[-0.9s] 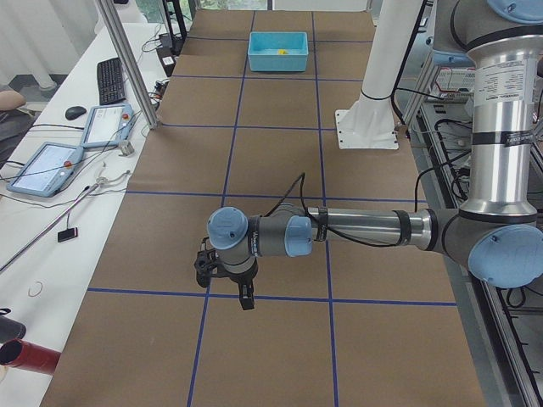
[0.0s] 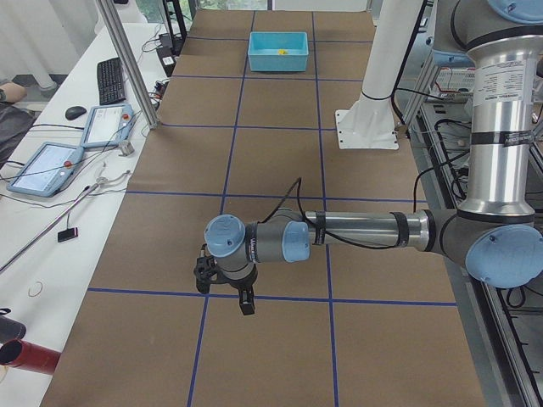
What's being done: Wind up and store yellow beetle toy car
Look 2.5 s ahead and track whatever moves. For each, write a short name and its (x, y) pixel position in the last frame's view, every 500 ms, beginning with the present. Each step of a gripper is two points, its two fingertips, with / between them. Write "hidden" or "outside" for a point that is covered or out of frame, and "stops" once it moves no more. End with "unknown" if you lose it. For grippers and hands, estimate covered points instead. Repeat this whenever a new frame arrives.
robot's right gripper: outside (277, 3)/outside (273, 4)/outside (270, 4)/outside stops

